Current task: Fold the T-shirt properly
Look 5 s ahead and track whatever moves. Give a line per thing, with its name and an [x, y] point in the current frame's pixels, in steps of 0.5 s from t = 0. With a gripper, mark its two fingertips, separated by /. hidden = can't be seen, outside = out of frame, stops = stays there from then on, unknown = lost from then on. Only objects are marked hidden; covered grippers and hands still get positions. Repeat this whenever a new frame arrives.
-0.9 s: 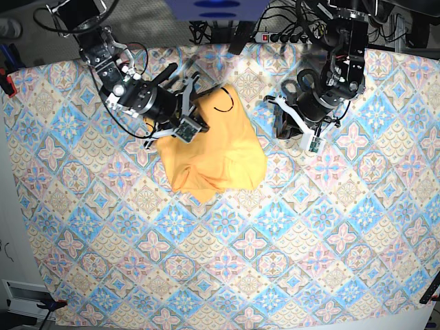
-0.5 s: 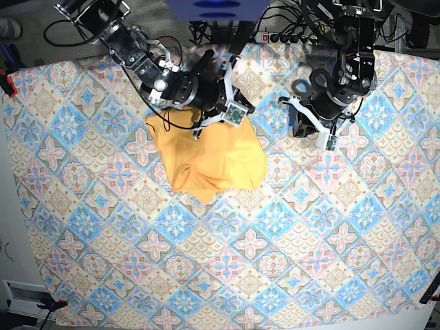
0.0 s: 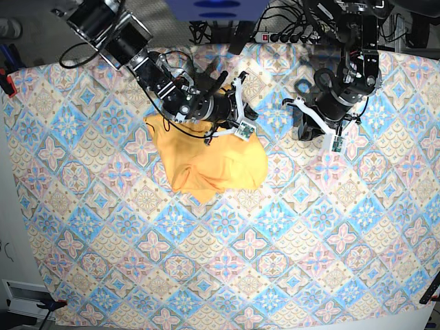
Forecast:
orange T-shirt: [210, 146] [184, 159] [158, 172] [137, 183] stops
robot's left gripper: [298, 130]/[297, 130] [297, 131]/[296, 130] [297, 131]/[297, 131] [297, 131]/[297, 131] [298, 136]/[297, 136] [299, 134]/[298, 134] [297, 105]/[296, 105] [313, 79]/[313, 79] [311, 38]/[311, 37] outside outside
robot's right gripper: [247, 113]/[247, 113] [218, 146]/[218, 146] [186, 171]/[186, 171] [176, 172]/[176, 172] [174, 166]/[174, 166] [166, 182]/[166, 182] [116, 133]/[116, 134] [94, 67]/[94, 67] [97, 16]/[96, 17] outside outside

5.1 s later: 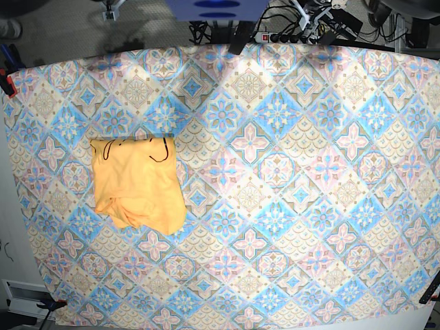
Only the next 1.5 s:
robot's left gripper: outside outside [288, 11]/[288, 11] [288, 9]/[287, 9]
robot's right gripper: outside outside [180, 5]/[180, 5] [184, 15]/[183, 15]

